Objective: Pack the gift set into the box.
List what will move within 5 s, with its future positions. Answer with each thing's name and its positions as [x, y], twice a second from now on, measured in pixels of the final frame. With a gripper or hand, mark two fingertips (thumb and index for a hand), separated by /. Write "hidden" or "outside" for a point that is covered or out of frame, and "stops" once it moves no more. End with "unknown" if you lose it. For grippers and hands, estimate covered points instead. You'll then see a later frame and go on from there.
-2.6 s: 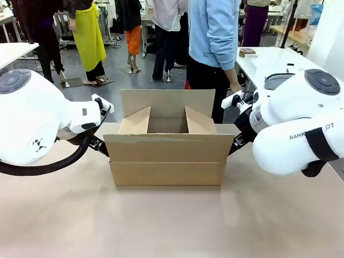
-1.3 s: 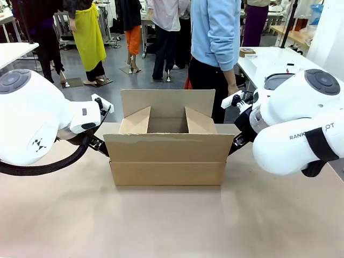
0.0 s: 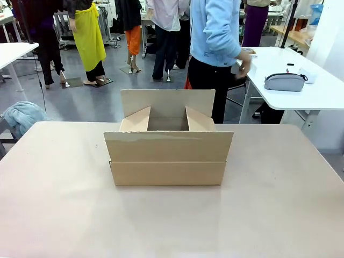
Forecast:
gray zippered pencil case: [285, 82] [283, 76] [277, 59] hidden hidden hidden hidden hidden hidden hidden hidden
hand on the left: [245, 73]/[237, 78] [293, 60]/[300, 61] [284, 50]/[287, 54] [274, 54]/[274, 59] [263, 62]/[261, 67] outside outside outside [288, 54]/[295, 54] outside outside
robot's left gripper: outside outside outside [87, 80]/[73, 97] [99, 85]/[82, 100] [156, 94]/[131, 101] [169, 103]/[142, 107] [173, 116]/[146, 118] [163, 124]/[138, 120] [157, 133]/[133, 129] [143, 120]/[118, 115]
robot's right gripper: outside outside [340, 114]/[341, 86] [234, 111]/[227, 105] [231, 111]/[225, 111] [214, 99]/[213, 111] [207, 102]/[207, 113] stops

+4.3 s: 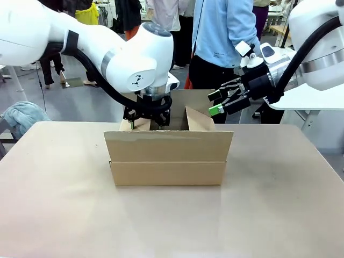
robot's left gripper: [160, 131]/[135, 127] [150, 128]/[125, 124] [132, 106]/[105, 103] [112, 110]/[84, 110] [99, 121]/[75, 129] [102, 124]/[80, 134] stops
robot's right gripper: [209, 100]/[209, 111] [209, 100]/[209, 111] [209, 100]/[209, 112] [209, 100]/[209, 111] [209, 100]/[209, 112] [209, 100]/[209, 111] [208, 104]/[196, 113] [217, 102]/[198, 111] [209, 103]/[183, 110] [194, 128]/[169, 134] [194, 129]/[170, 135]

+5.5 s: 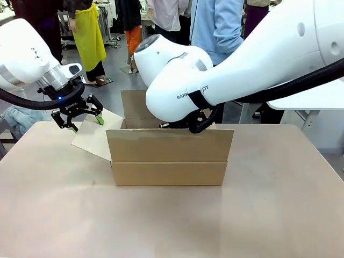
white plastic basket: hidden hidden hidden hidden [252, 66] [241, 75] [237, 77] [216, 61] [187, 67] [165, 100] [169, 128]
gray zippered pencil case: hidden hidden hidden hidden [250, 59] [241, 67] [238, 68] [216, 52] [188, 57] [167, 93] [171, 130]
white digital clock: hidden hidden hidden hidden [248, 67] [236, 76] [233, 78] [201, 60] [166, 66] [141, 92] hidden
hand on the left: outside outside outside outside [237, 58]/[241, 67] [223, 65]/[225, 75] [217, 67]/[218, 76] [184, 45]/[180, 56] [146, 49]/[138, 59] [121, 87]/[112, 95] [129, 122]/[121, 130]
hand on the right: outside outside outside outside [261, 53]/[269, 55] [258, 59]/[265, 61] [258, 60]/[265, 63] [247, 45]/[253, 52] [228, 46]/[234, 59] [210, 78]/[216, 93] [210, 118]/[215, 127]
robot's right gripper: [203, 135]/[179, 143] [223, 117]/[199, 128] [242, 109]/[217, 119] [260, 114]/[233, 118] [259, 137]/[235, 131] [259, 131]/[234, 127] stops

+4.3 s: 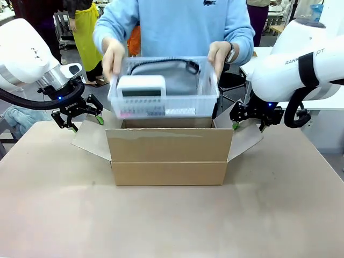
white plastic basket: [164, 89] [167, 117] [170, 137] [170, 141] stops
gray zippered pencil case: [165, 78] [169, 115] [172, 137] hidden hidden hidden hidden hidden [171, 145] stops
white digital clock: [141, 92] hidden hidden hidden hidden hidden hidden hidden hidden hidden [156, 155]
hand on the left: [117, 73]/[109, 81] [126, 108]/[118, 116] [133, 117]/[124, 130] [139, 99]/[132, 113] [144, 98]/[139, 105] outside outside [127, 102]/[125, 113] [108, 109]/[113, 130] [120, 128]/[123, 144] [132, 148]/[133, 158]
hand on the right: [211, 61]/[217, 79] [210, 102]/[215, 113] [212, 121]/[214, 131] [215, 110]/[215, 122] [211, 102]/[213, 110] [206, 98]/[210, 106] [208, 96]/[213, 104] [208, 93]/[220, 102] [205, 94]/[224, 101] [206, 110]/[222, 117] [207, 127]/[220, 134]
robot's left gripper: [102, 124]/[79, 133] [102, 124]/[79, 133] [102, 124]/[79, 133] [102, 124]/[79, 133] [89, 93]/[69, 110] [29, 61]/[36, 95] stops
robot's right gripper: [259, 131]/[235, 128] [259, 131]/[235, 128] [259, 131]/[235, 128] [259, 131]/[235, 128] [270, 112]/[246, 102] [312, 104]/[308, 74] stops

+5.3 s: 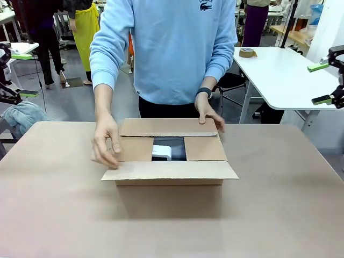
brown cardboard box: [169, 153] [169, 153] [169, 155] [168, 160] [168, 162] [170, 162] stops
hand on the left: [118, 151]/[118, 164] [146, 146]/[144, 171] [157, 140]/[148, 163] [158, 132]/[137, 145] [158, 129]/[132, 139] stops
hand on the right: [202, 123]/[223, 129] [185, 122]/[199, 125] [184, 130]/[196, 136] [194, 143]/[206, 156] [196, 140]/[209, 155] [195, 134]/[209, 147] stops
robot's left gripper: [28, 59]/[35, 93] [28, 59]/[35, 93] [28, 59]/[35, 93] [28, 59]/[35, 93] [28, 59]/[35, 93] [75, 73]/[78, 101] [133, 112]/[132, 115] [133, 112]/[132, 115] [133, 115]/[132, 116] [135, 119]/[135, 118] [156, 154]/[157, 135]
robot's right gripper: [311, 102]/[307, 72] [311, 102]/[307, 72] [311, 102]/[307, 72] [311, 102]/[307, 72] [311, 102]/[307, 72] [261, 112]/[254, 89] [211, 133]/[210, 137] [213, 113]/[211, 125] [197, 116]/[200, 134] [185, 132]/[189, 151] [185, 136]/[188, 153]

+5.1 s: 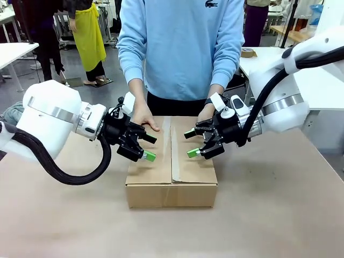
roll of brown packing tape: [247, 53] [247, 53] [247, 53] [247, 53] [247, 53] [247, 53] [248, 51] [229, 62] [192, 76] [180, 82] [179, 85]
hand on the left: [159, 130]/[133, 141] [159, 130]/[133, 141] [158, 129]/[134, 138] [155, 119]/[135, 127] [183, 119]/[178, 126] [206, 116]/[203, 123] [230, 86]/[226, 92] [224, 71]/[225, 78] [186, 74]/[187, 79] [172, 91]/[169, 95] [177, 126]/[173, 131]
hand on the right: [196, 133]/[210, 145] [196, 133]/[210, 145] [196, 131]/[209, 142] [196, 118]/[206, 125] [217, 102]/[221, 106] [242, 50]/[251, 51] [241, 51]/[254, 52] [229, 56]/[235, 64] [191, 63]/[198, 77] [181, 68]/[186, 80] [179, 71]/[185, 85]

